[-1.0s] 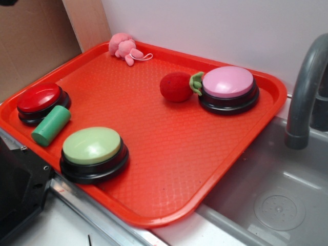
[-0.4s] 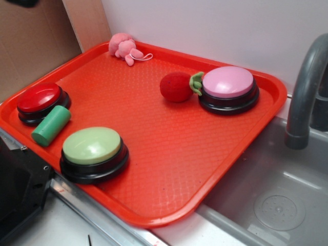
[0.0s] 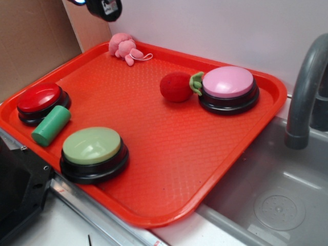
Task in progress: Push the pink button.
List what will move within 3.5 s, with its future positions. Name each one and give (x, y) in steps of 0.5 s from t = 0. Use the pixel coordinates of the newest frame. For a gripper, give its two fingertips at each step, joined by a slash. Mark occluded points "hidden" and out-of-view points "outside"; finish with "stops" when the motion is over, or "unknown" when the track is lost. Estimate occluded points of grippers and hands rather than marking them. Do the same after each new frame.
robot's right gripper: (90, 5)/(115, 17) (137, 29)/(161, 44) (186, 44)/(213, 61) (202, 66)/(231, 82) (208, 79)/(236, 96) (204, 80)/(230, 98) (194, 55)/(220, 74) (179, 45)/(207, 62)

